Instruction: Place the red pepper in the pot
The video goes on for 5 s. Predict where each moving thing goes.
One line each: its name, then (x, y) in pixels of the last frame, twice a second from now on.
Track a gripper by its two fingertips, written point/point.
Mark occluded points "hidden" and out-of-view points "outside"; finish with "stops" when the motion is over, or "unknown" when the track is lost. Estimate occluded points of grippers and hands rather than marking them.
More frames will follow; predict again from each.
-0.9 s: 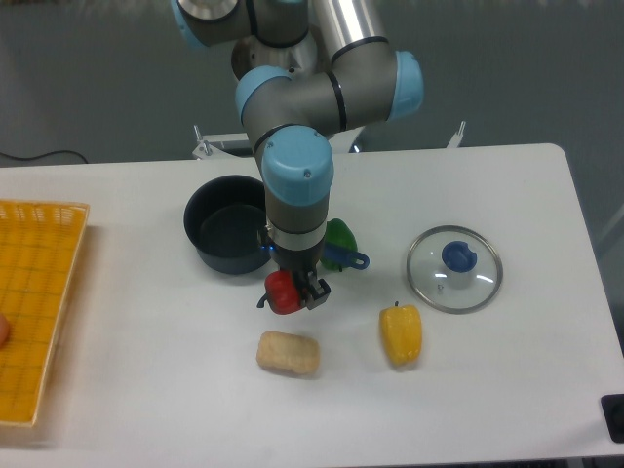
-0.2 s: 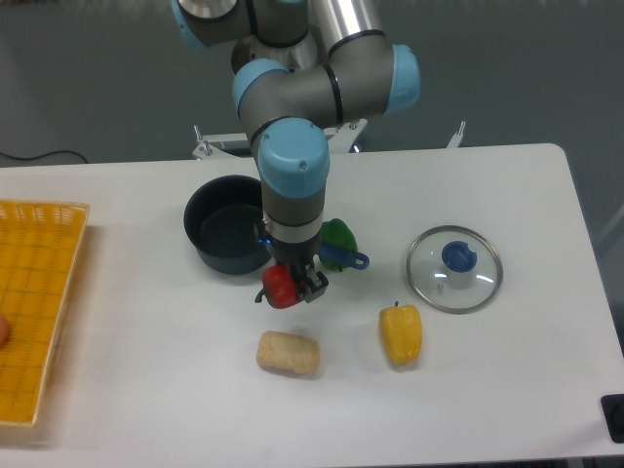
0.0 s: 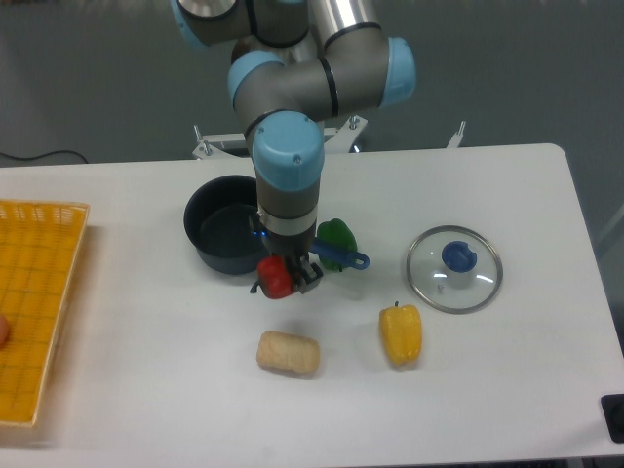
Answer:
red pepper: (275, 277) (257, 254) (245, 234) (238, 226) (230, 217) (231, 216) (233, 218) stops
gripper: (295, 288)/(278, 263) (278, 261)/(262, 235) (263, 241)/(250, 215) (246, 231)/(235, 204) (227, 226)/(218, 200) (235, 226)/(226, 200) (237, 230)/(228, 204) stops

